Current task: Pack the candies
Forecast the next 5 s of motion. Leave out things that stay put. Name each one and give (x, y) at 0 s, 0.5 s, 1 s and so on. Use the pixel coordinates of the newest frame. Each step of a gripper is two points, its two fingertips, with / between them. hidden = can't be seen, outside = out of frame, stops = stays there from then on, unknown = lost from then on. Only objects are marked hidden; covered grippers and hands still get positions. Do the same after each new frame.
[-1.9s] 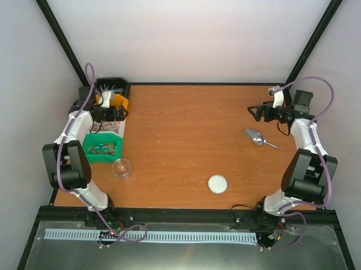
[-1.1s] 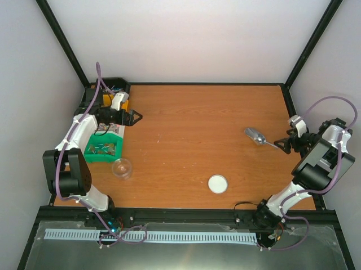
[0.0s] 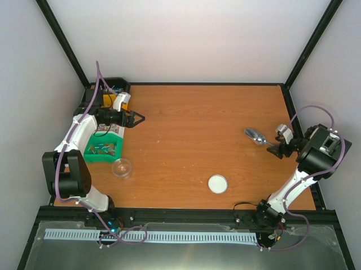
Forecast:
metal scoop: (257, 137) (257, 137) (258, 138) (245, 131) (203, 136) (192, 142) (181, 149) (171, 154) (171, 151) (171, 148) (171, 147)
robot's left gripper: (133, 115)/(145, 119) (134, 115)/(145, 119) (134, 115)/(145, 119) (134, 115)/(145, 120) (140, 117)/(149, 127) (160, 133)/(165, 146) (169, 144)/(171, 151) (172, 150)/(172, 150) (170, 144)/(170, 144) (170, 142)/(170, 142) (171, 141)/(171, 141)
robot's right gripper: (268, 150)/(276, 140) (267, 149)/(271, 142) (266, 151)/(267, 149) (259, 142)/(259, 141) (222, 141)/(222, 139) (194, 153)/(194, 152) (189, 155)/(189, 154) (186, 154)/(185, 147) (187, 153)/(187, 146) (186, 150)/(186, 146) (187, 145)/(187, 142)

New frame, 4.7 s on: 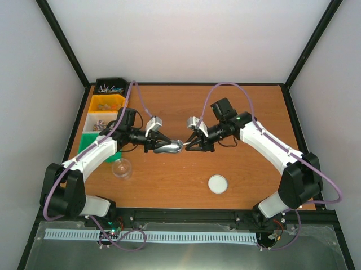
metal scoop: (171, 147) (172, 147) (172, 148) (174, 147) (177, 146) (180, 146) (180, 145) (182, 143) (191, 135) (194, 130) (195, 129)
clear round jar: (122, 168) (122, 168) (122, 168) (122, 168) (122, 168) (122, 168) (125, 168) (148, 169) (166, 167) (173, 167) (173, 167)
robot's left gripper: (170, 142)/(170, 142) (171, 141)/(171, 141) (171, 141)/(171, 142) (158, 134)/(162, 143) (118, 144)/(124, 158) (108, 167)/(110, 182) (115, 165)/(116, 178) (142, 161)/(142, 176) (161, 153)/(162, 167) (119, 111)/(132, 116) (108, 99)/(122, 99)
robot's right gripper: (186, 148)/(186, 145) (187, 145)/(187, 141) (188, 143)/(187, 142) (190, 145)/(190, 144) (195, 145)/(195, 144) (196, 144)/(196, 143) (196, 143)/(196, 142) (198, 142)/(198, 141) (209, 136)/(209, 135) (209, 131)/(210, 130) (210, 131)/(210, 130)

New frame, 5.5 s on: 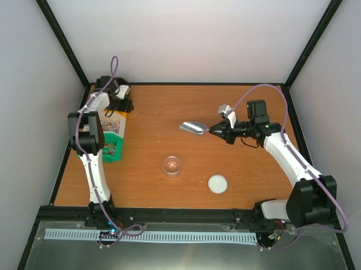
metal scoop: (195, 129) (195, 129) (195, 129) (195, 129) (185, 136) (180, 143) (178, 145) (172, 150) (167, 154) (159, 161) (153, 166)
row of four coloured candy bins: (108, 121) (123, 127) (127, 127) (127, 127) (132, 131) (146, 133) (146, 133) (146, 136) (146, 140) stops
robot's left gripper: (123, 107)/(133, 109) (139, 116)/(149, 117) (143, 107)/(154, 109) (94, 115)/(106, 114) (109, 137)/(117, 137) (125, 140)/(134, 140) (130, 131)/(134, 132) (129, 133)/(131, 134) (132, 134)/(134, 134) (123, 131)/(133, 133) (122, 139)/(131, 140)
robot's right gripper: (210, 130)/(211, 129) (210, 131)/(211, 130) (211, 131)/(211, 130) (209, 131)/(210, 130) (199, 137)/(200, 136) (194, 143)/(194, 142) (192, 144)/(192, 143) (189, 148)/(189, 146) (181, 152)/(181, 151) (163, 160)/(163, 159) (152, 162)/(152, 161)

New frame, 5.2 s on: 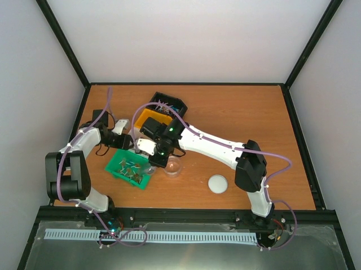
metal scoop: (149, 168) (148, 169) (142, 168) (138, 168) (136, 168) (137, 166) (143, 167) (145, 172) (150, 168) (157, 166) (175, 160)
robot's right gripper: (153, 165)/(153, 163) (156, 164)/(157, 163) (149, 166)/(150, 165) (148, 168)/(148, 167) (147, 169)/(147, 168) (149, 168)/(149, 167) (155, 167)/(156, 166) (160, 170)/(160, 169) (166, 168)/(166, 167) (170, 164)/(170, 163) (191, 157)/(191, 156)

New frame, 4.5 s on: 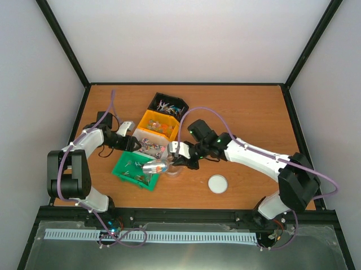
metal scoop: (157, 166) (176, 159) (188, 157) (191, 159) (177, 157) (157, 164) (155, 167) (149, 169) (136, 166) (137, 168) (140, 165)
robot's right gripper: (173, 164)/(173, 162) (193, 158)/(193, 157) (200, 156)/(200, 154) (202, 157)/(202, 156) (190, 154)/(190, 153) (166, 161)/(167, 160) (161, 166)/(161, 165) (155, 165)/(155, 164) (145, 163)/(145, 162) (149, 168)/(149, 167) (153, 165)/(154, 164)

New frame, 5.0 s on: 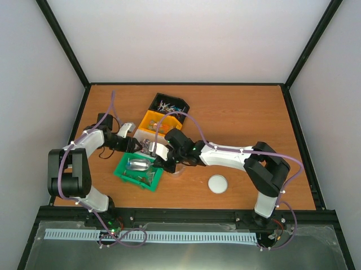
metal scoop: (140, 164) (146, 167) (146, 166) (150, 167) (154, 165) (153, 150) (164, 137) (167, 137) (165, 142) (155, 160) (152, 167)
row of four coloured candy bins: (152, 142) (152, 142) (152, 142) (153, 140) (154, 140) (154, 140) (153, 140) (150, 137) (146, 139) (142, 142) (140, 143)
robot's left gripper: (133, 147)/(142, 148) (132, 148)/(140, 148) (131, 143)/(138, 145) (131, 144)/(137, 145) (133, 144)/(137, 145) (135, 144)/(140, 145) (136, 144)/(138, 144) (138, 148)/(139, 147) (131, 148)/(132, 148) (125, 150)/(126, 150) (124, 150)/(126, 150)
robot's right gripper: (154, 165)/(154, 164) (160, 168)/(160, 167) (159, 165)/(159, 164) (160, 165)/(160, 163) (164, 162)/(164, 160) (166, 149)/(167, 148) (180, 137)/(180, 136) (182, 138)/(182, 137) (179, 142)/(180, 141) (167, 161)/(167, 159) (160, 168)/(160, 167)

